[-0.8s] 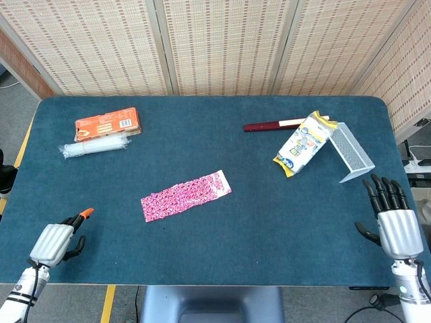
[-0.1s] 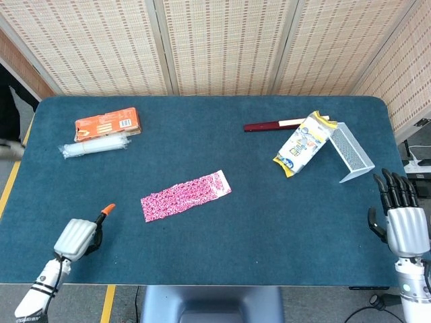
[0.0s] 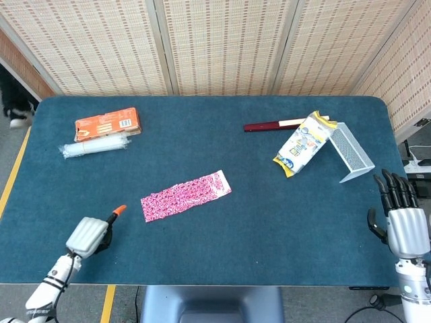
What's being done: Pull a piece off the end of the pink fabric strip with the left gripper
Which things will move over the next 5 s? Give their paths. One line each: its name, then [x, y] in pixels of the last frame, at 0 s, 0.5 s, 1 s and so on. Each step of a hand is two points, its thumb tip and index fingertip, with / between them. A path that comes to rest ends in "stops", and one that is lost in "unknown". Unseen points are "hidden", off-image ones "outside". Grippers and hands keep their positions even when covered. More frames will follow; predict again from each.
pink patterned card: [151, 208] [151, 208] [150, 209] [139, 211] [121, 223] [107, 238] [107, 238] [105, 238] [105, 238] hidden [105, 238]
left robot hand: [110, 227]/[125, 206] [129, 226]/[144, 206] [135, 227]/[149, 209] [125, 230]/[137, 214] [111, 232]/[123, 214] [110, 227]/[123, 204] [139, 223]/[153, 204] [140, 225]/[152, 211] [128, 224]/[139, 212] [132, 224]/[144, 208] [145, 227]/[160, 211]

